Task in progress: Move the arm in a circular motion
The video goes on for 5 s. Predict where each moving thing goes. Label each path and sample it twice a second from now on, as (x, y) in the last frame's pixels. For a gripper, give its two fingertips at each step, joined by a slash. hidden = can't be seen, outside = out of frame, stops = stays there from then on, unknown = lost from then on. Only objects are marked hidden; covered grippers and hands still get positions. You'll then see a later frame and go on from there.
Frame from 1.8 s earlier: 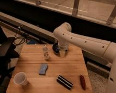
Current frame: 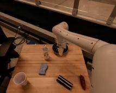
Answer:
robot's right gripper: (61, 56)/(65, 49) (59, 56)/(63, 48) (57, 56)/(60, 48) (57, 55)/(60, 47) (61, 55)/(65, 48) (67, 56)/(73, 50) (70, 55)/(76, 50) (64, 55)/(70, 49) (60, 56)/(66, 49) (55, 55)/(62, 48) (57, 55)/(63, 48)

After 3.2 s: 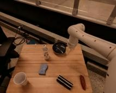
robot's right gripper: (67, 55)/(74, 49) (63, 55)/(69, 49) (58, 56)/(64, 49) (55, 55)/(61, 48) (57, 55)/(63, 48) (61, 58)/(67, 51) (67, 59)/(74, 54) (63, 58)/(70, 52) (59, 57)/(65, 50) (55, 56)/(61, 49) (54, 55)/(60, 48)

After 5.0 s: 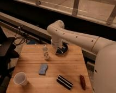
robot's right gripper: (54, 55)/(60, 48) (52, 55)/(58, 48) (51, 56)/(58, 49) (56, 53)/(63, 47) (65, 51)/(73, 46) (65, 51)/(73, 46) (60, 50)/(67, 44) (55, 50)/(62, 44) (50, 51)/(58, 44) (49, 54)/(57, 47) (50, 55)/(57, 47)

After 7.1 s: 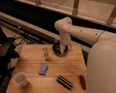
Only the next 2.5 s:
robot's right gripper: (62, 54)/(71, 50) (65, 53)/(74, 49) (60, 51)/(68, 46) (55, 51)/(63, 45) (51, 51)/(59, 45) (47, 53)/(55, 47)

